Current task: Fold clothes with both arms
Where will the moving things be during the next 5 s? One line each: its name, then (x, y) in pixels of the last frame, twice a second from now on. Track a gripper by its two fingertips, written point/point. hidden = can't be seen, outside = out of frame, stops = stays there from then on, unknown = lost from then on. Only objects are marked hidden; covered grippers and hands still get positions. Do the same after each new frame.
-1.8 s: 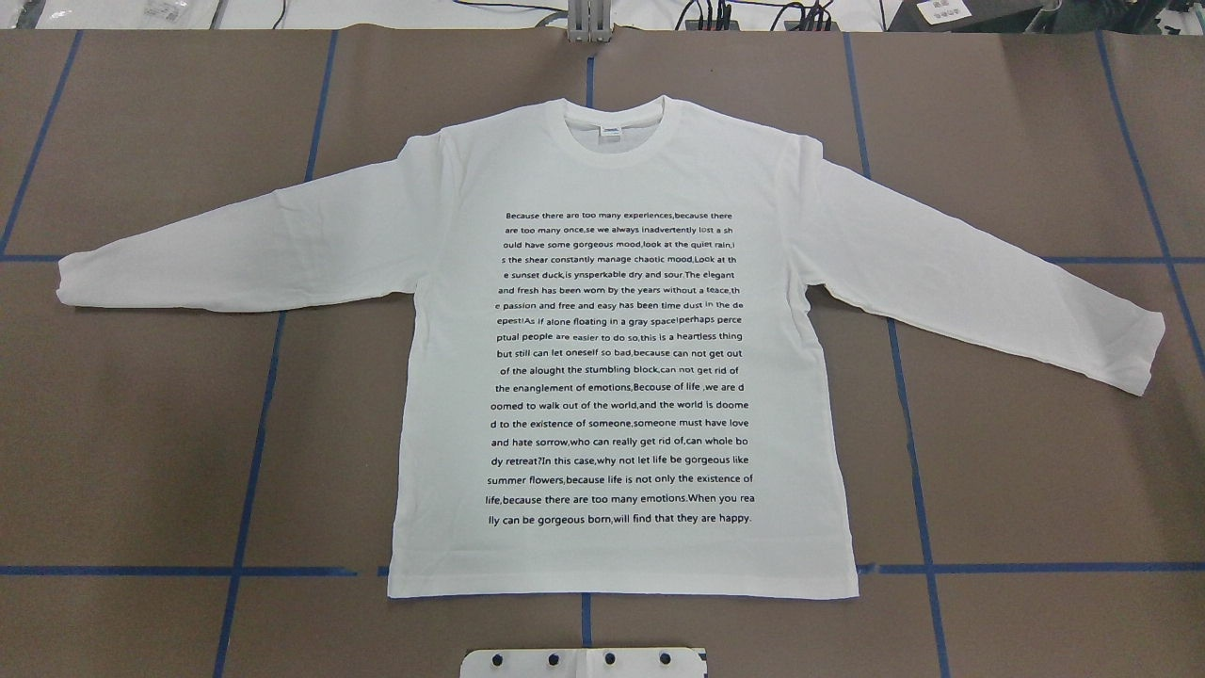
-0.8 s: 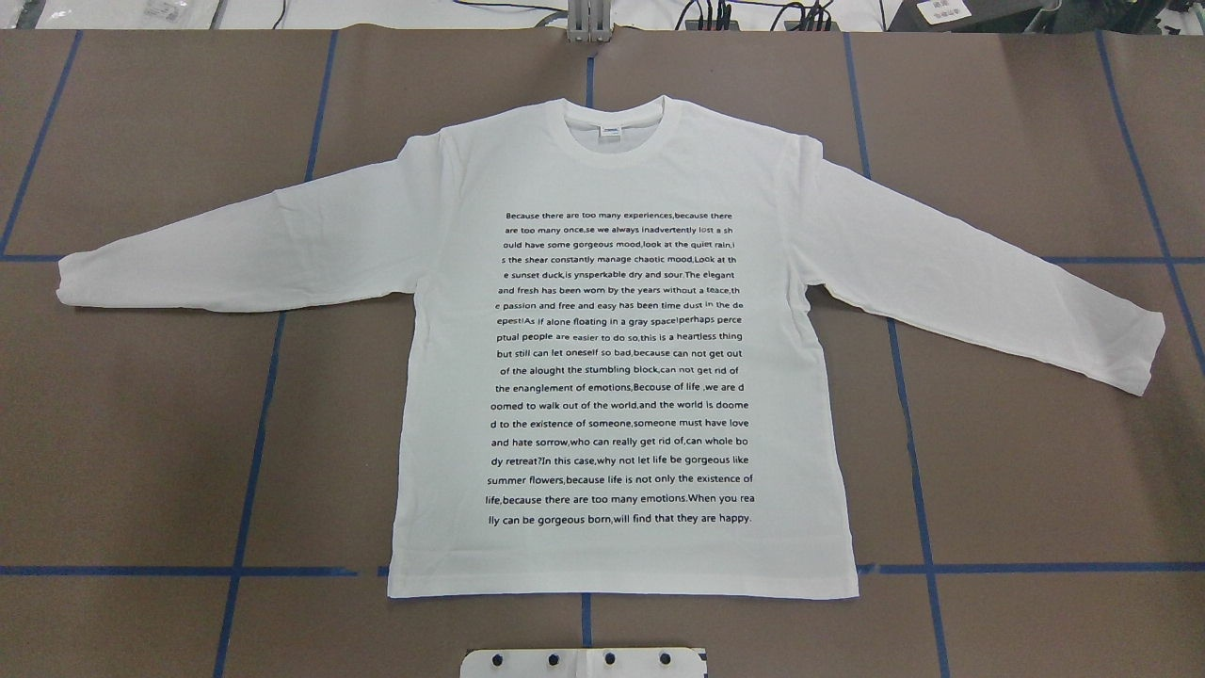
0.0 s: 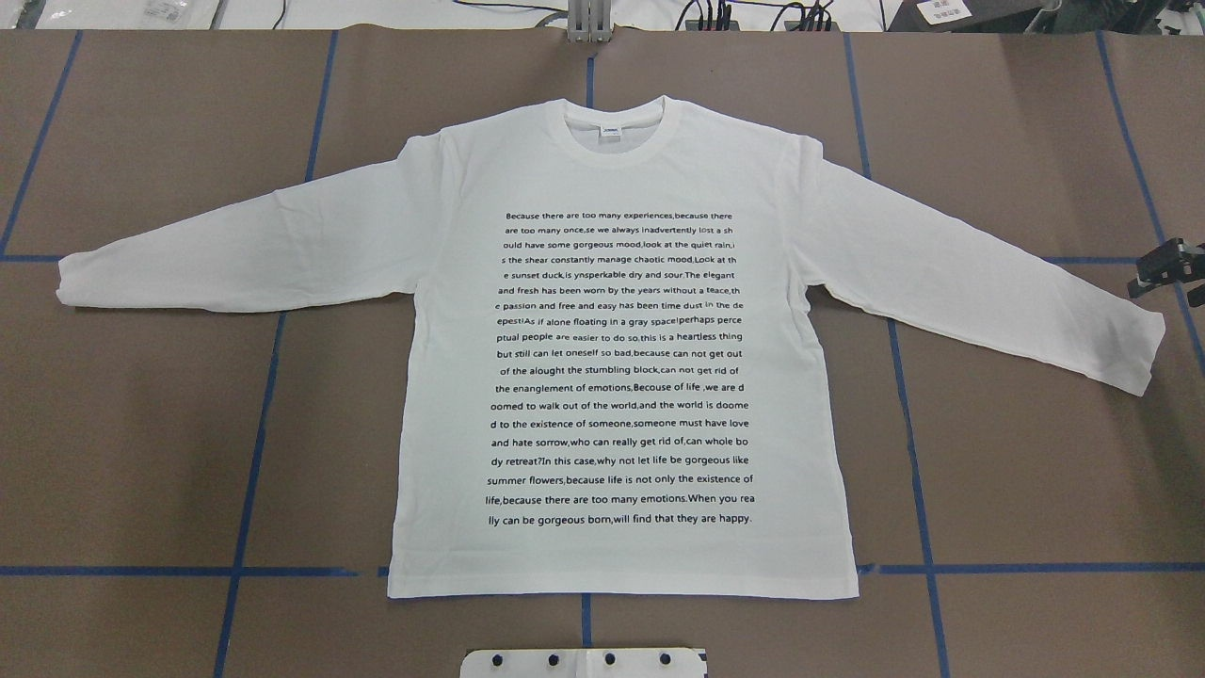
white long-sleeve printed shirt: (618, 343) (618, 343) (618, 343) (617, 342) (616, 341) (594, 341) (573, 343) stops
robot's right gripper: (1135, 291)/(1194, 299) (1131, 305)/(1181, 314) (1144, 316)/(1169, 321) (1145, 309)/(1146, 309) (1081, 269)/(1082, 270) (876, 213)/(877, 214) (628, 145)/(629, 146) (453, 215)/(454, 216) (432, 249)/(433, 250) (429, 247)/(434, 251) (408, 221)/(443, 250)

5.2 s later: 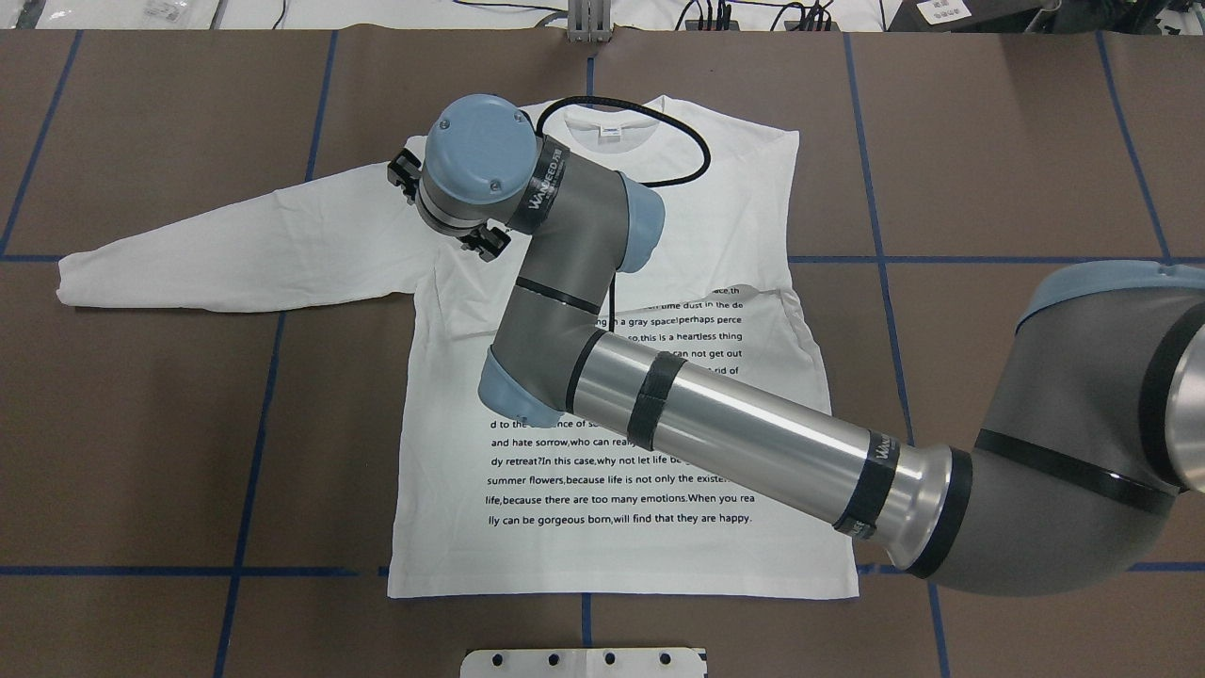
robot's left gripper: outside outside outside (2, 238)/(59, 246) (30, 269)/(80, 274) (46, 279)/(72, 281) (56, 284)/(83, 287) (62, 284)/(84, 286) (75, 284)/(75, 284) (89, 280)/(89, 280) (82, 273)/(92, 277)
robot's right gripper: (421, 202)/(469, 242) (561, 173)/(617, 217) (795, 156)/(854, 190) (930, 168)/(990, 192) (954, 173)/(1013, 195) (960, 173)/(1020, 196) (969, 170)/(1030, 193) (980, 177)/(1041, 200) stops

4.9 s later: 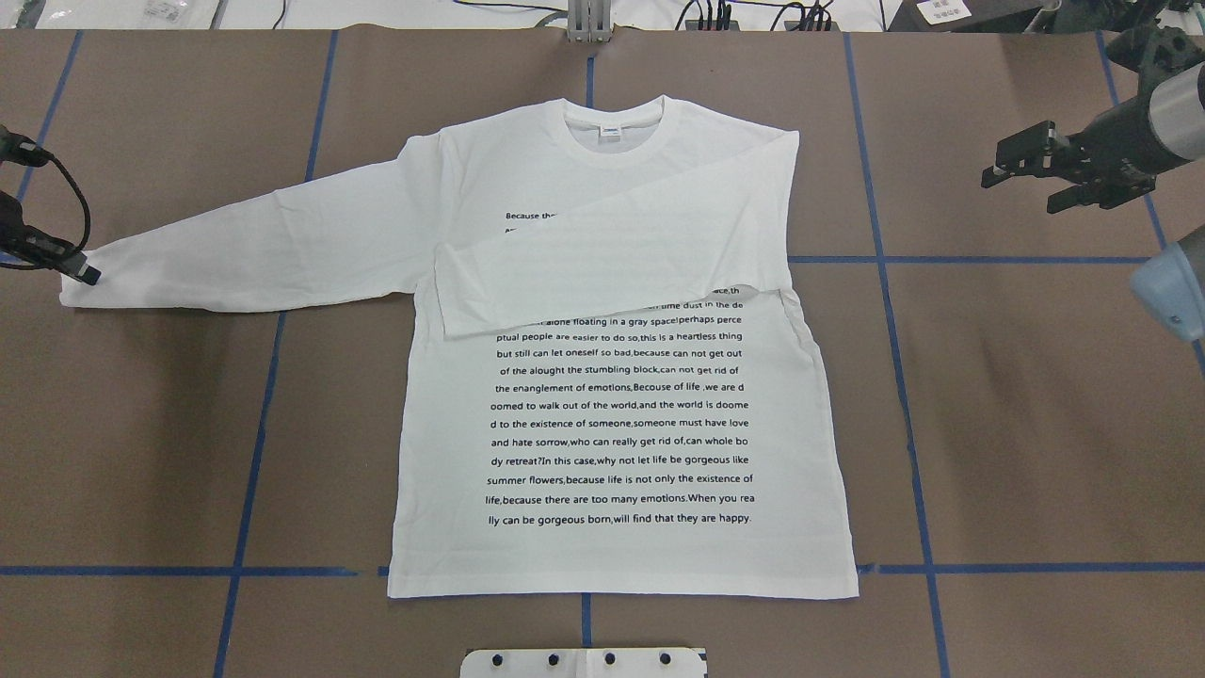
white long-sleeve printed shirt: (567, 347) (567, 347) (567, 347) (567, 347) (567, 347) (567, 347) (567, 347) (567, 347) (568, 347) (584, 350) (604, 356)
robot's left gripper: (84, 274)/(94, 278) (65, 250)/(75, 255) (61, 237)/(77, 243) (61, 241)/(82, 249) (58, 247)/(79, 255) (63, 251)/(81, 258) (73, 258)/(80, 261) (92, 260)/(92, 260) (137, 243)/(137, 243) (270, 220)/(271, 220) (493, 235)/(494, 235)
robot's right gripper: (985, 181)/(1046, 205) (985, 181)/(1046, 205) (985, 181)/(1046, 204) (985, 181)/(1046, 204) (985, 181)/(1047, 204) (987, 181)/(1048, 205) (990, 183)/(1051, 207) (990, 184)/(1051, 208) (1005, 183)/(1066, 206) (1060, 164)/(1123, 185) (1122, 165)/(1187, 180)

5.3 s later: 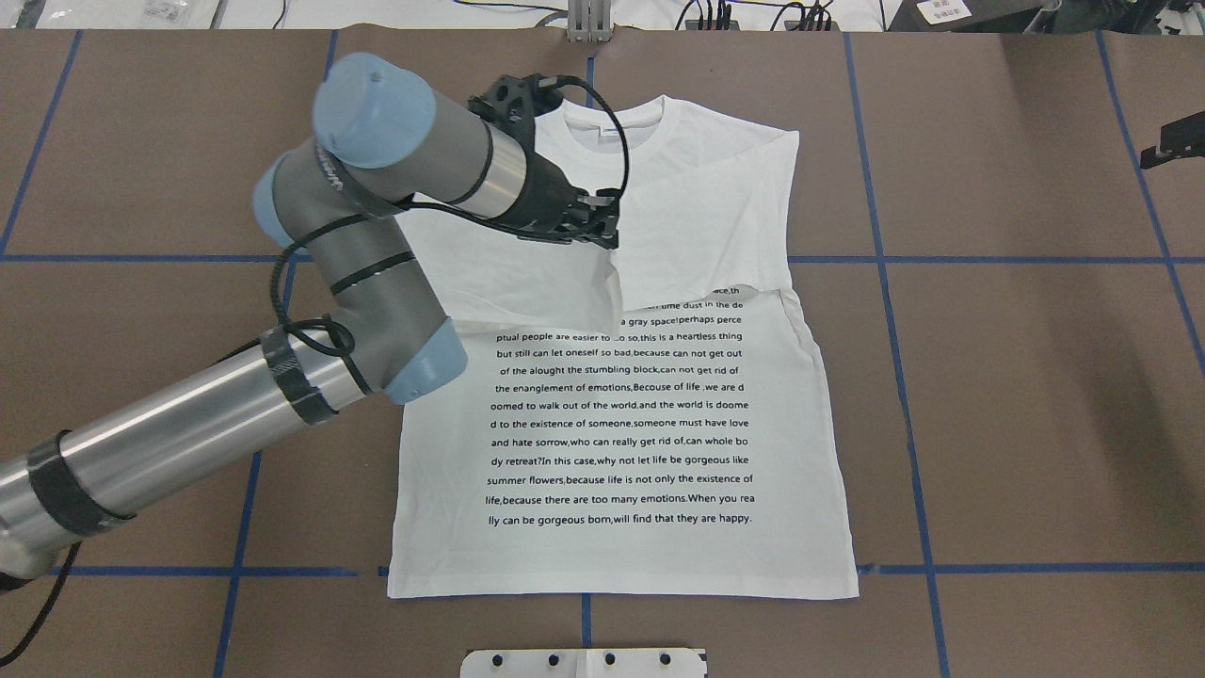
robot's left gripper: (623, 241)/(624, 241) (716, 221)/(716, 221) (750, 230)/(751, 230) (784, 248)/(784, 248) (789, 247)/(808, 243) (784, 244)/(847, 224) (674, 250)/(740, 236) (538, 265)/(602, 259) (480, 277)/(542, 276) stops
robot's right gripper: (1149, 160)/outside (1161, 160)/outside (1164, 163)/outside (1168, 166)/outside (1170, 168)/outside (1137, 174)/(1199, 198) (983, 224)/(1040, 269) (880, 355)/(932, 410) (832, 465)/(879, 523) (830, 526)/(876, 583) (832, 556)/(878, 609)

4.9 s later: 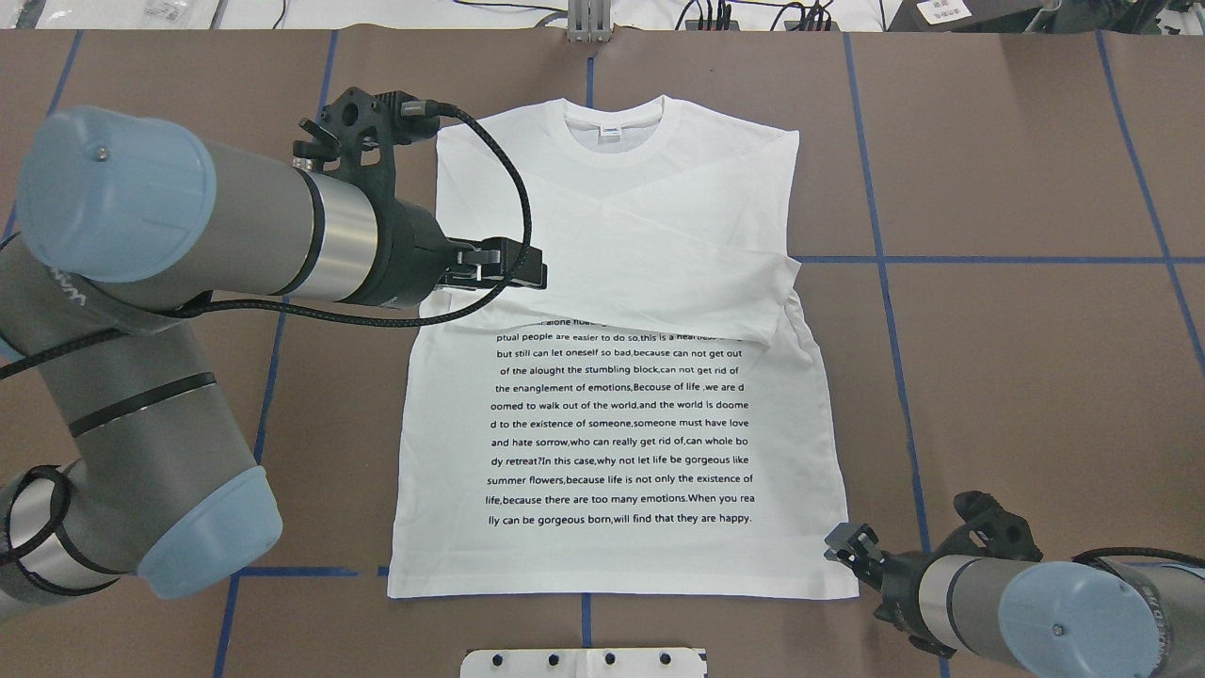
robot's left gripper: (478, 278)/(542, 278) (475, 278)/(539, 277) (468, 280)/(532, 279) (463, 283)/(527, 282) (456, 286)/(518, 286) (456, 287)/(517, 286) (455, 286)/(517, 286) (444, 297)/(505, 294) (370, 394)/(428, 383) (372, 520)/(428, 504) (371, 588)/(422, 573)
robot's right gripper: (832, 552)/(879, 606) (831, 561)/(876, 611) (829, 563)/(871, 610) (831, 568)/(868, 609) (829, 571)/(863, 608) (829, 575)/(859, 609) (831, 584)/(839, 592) (835, 584)/(835, 584) (832, 577)/(832, 577) stops

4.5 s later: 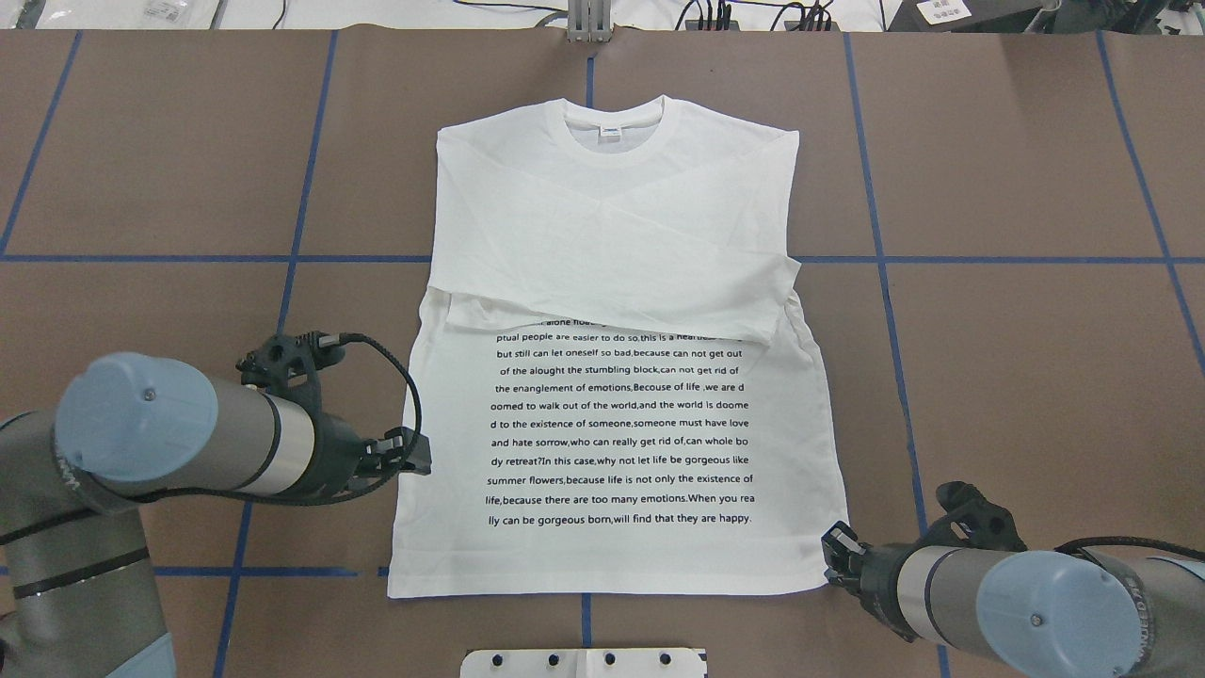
white long-sleeve printed shirt: (619, 363) (619, 363) (619, 363) (619, 363) (619, 363) (617, 373) (615, 383) (614, 373) (614, 341) (614, 308) (610, 285)
robot's left gripper: (372, 520)/(428, 504) (371, 588)/(422, 573) (374, 598)/(416, 586) (377, 599)/(408, 590) (394, 594)/(396, 594) (399, 586)/(400, 586) (395, 607)/(396, 607) (380, 655)/(381, 655) (395, 526)/(395, 526) (429, 337)/(429, 337) (407, 244)/(408, 244)
robot's right gripper: (833, 571)/(833, 571) (832, 571)/(833, 571) (832, 570)/(832, 571) (832, 571)/(833, 571) (833, 571)/(834, 571) (834, 570)/(834, 571) (838, 598)/(839, 598) (834, 625)/(834, 626) (850, 507)/(850, 508) (843, 350)/(843, 350) (820, 238)/(820, 238)

